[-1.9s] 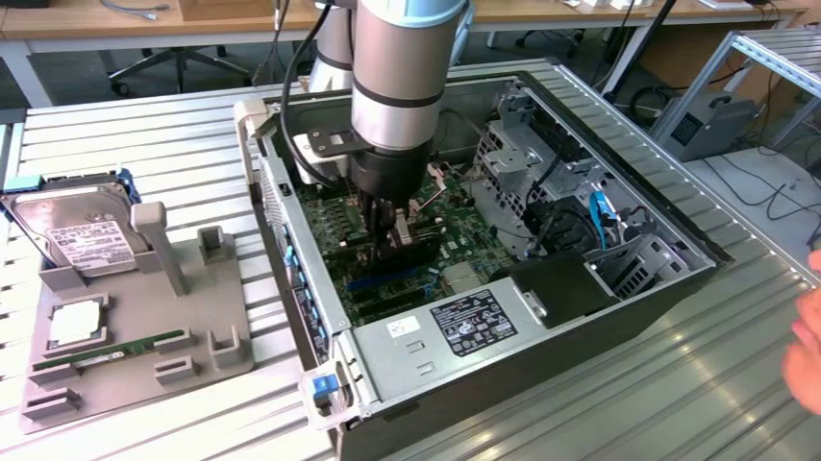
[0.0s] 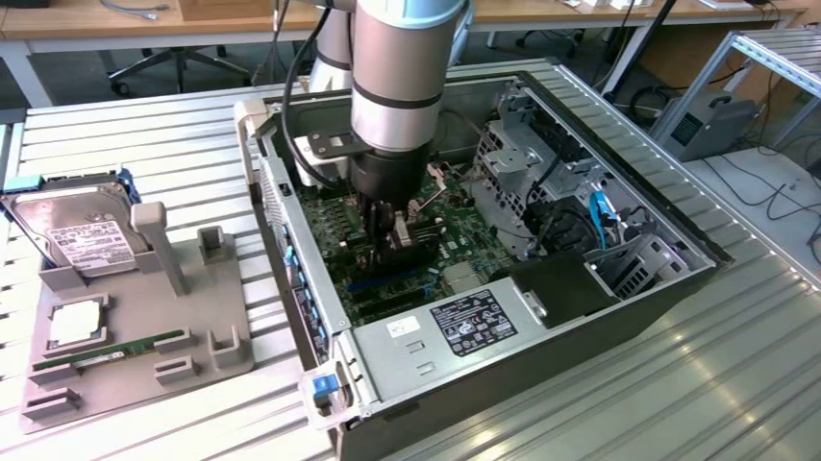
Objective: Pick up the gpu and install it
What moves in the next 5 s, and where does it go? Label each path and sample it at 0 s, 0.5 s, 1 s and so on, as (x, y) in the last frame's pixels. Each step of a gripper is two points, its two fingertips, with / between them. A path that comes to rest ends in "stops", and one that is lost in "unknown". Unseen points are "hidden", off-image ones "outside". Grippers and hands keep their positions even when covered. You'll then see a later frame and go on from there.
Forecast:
gripper: (374, 252)/(381, 267) (375, 240)/(382, 255) (374, 224)/(382, 239) (376, 223)/(378, 227) (383, 223)/(383, 224) (398, 220)/(398, 220) (402, 219)/(402, 219) (403, 219)/(403, 219) (403, 219)/(403, 219) (401, 219)/(401, 219) (391, 222)/(391, 222)

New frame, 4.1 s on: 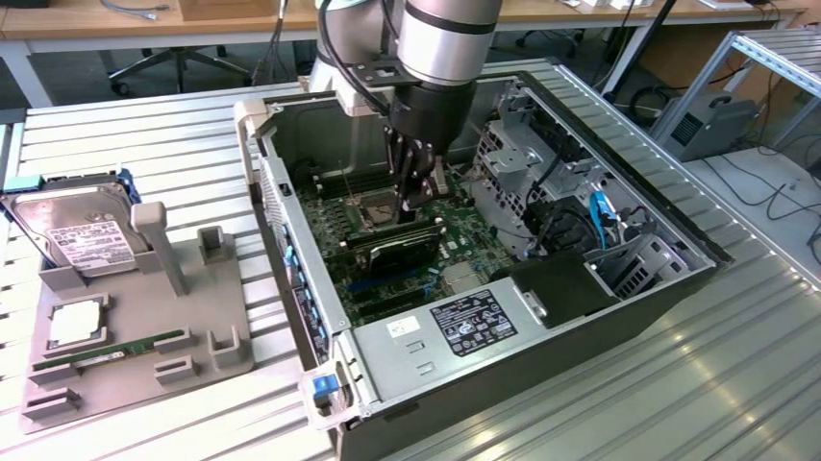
gripper: (403, 219)/(403, 219) (400, 219)/(400, 220) (389, 223)/(389, 223) (380, 226)/(380, 226) (375, 230)/(375, 230) (371, 233)/(371, 234) (364, 237)/(364, 238) (361, 242)/(361, 242) (355, 247)/(355, 247) (350, 249)/(350, 250) (346, 252)/(346, 252)

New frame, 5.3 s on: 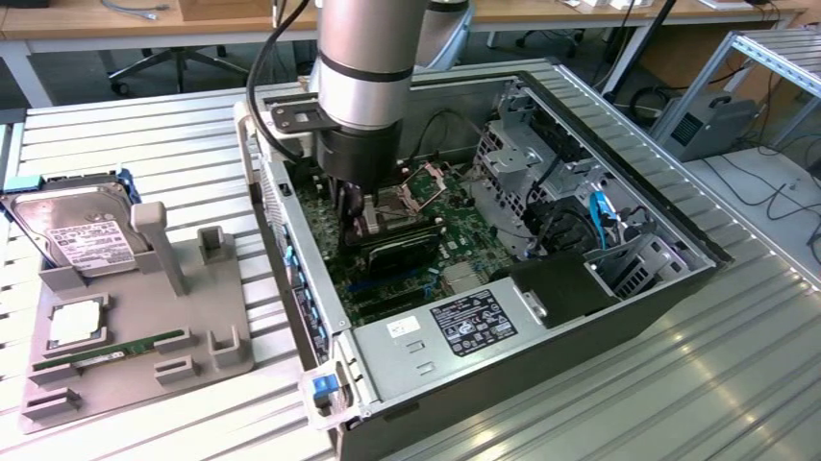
gripper: (345, 253)/(345, 253) (345, 253)/(346, 254) (347, 253)/(347, 253) (344, 254)/(345, 255) (344, 254)/(344, 255) (344, 254)/(344, 255) (345, 249)/(345, 249) (351, 247)/(351, 247) (365, 243)/(365, 244) (378, 241)/(378, 241) (392, 238)/(392, 238)

